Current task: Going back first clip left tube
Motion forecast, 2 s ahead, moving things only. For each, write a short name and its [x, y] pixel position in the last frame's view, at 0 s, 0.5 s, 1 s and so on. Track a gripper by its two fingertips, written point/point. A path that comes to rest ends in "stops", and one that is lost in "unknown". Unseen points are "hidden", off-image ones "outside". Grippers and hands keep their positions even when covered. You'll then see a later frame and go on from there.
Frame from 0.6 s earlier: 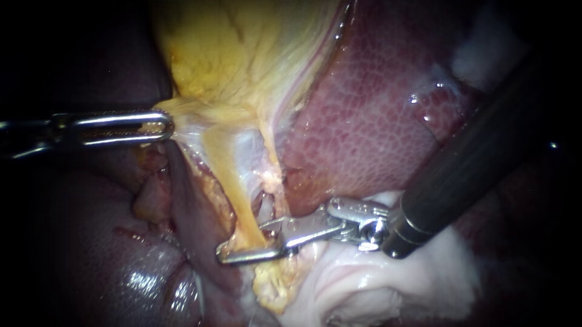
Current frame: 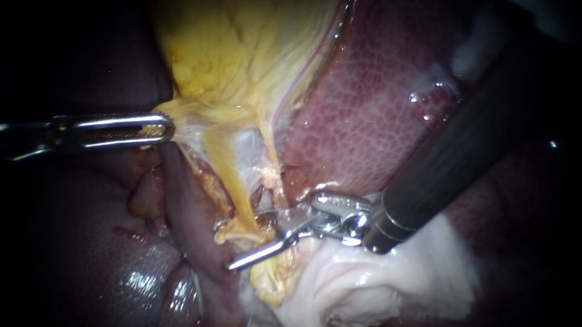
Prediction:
yellow gallbladder with ducts: [247, 80] [247, 80] [247, 81] [263, 81] [278, 82]
small white surgical clip: [238, 236] [244, 239] [249, 243] [258, 248] [267, 254]
left gripper: [169, 122]/[172, 133] [169, 122]/[171, 133] [168, 123]/[171, 134] [204, 137]/[206, 148] [240, 151]/[241, 162]
right gripper: [216, 224]/[229, 267] [242, 216]/[257, 259] [269, 207]/[285, 252] [303, 190]/[318, 238] [337, 174]/[352, 225]

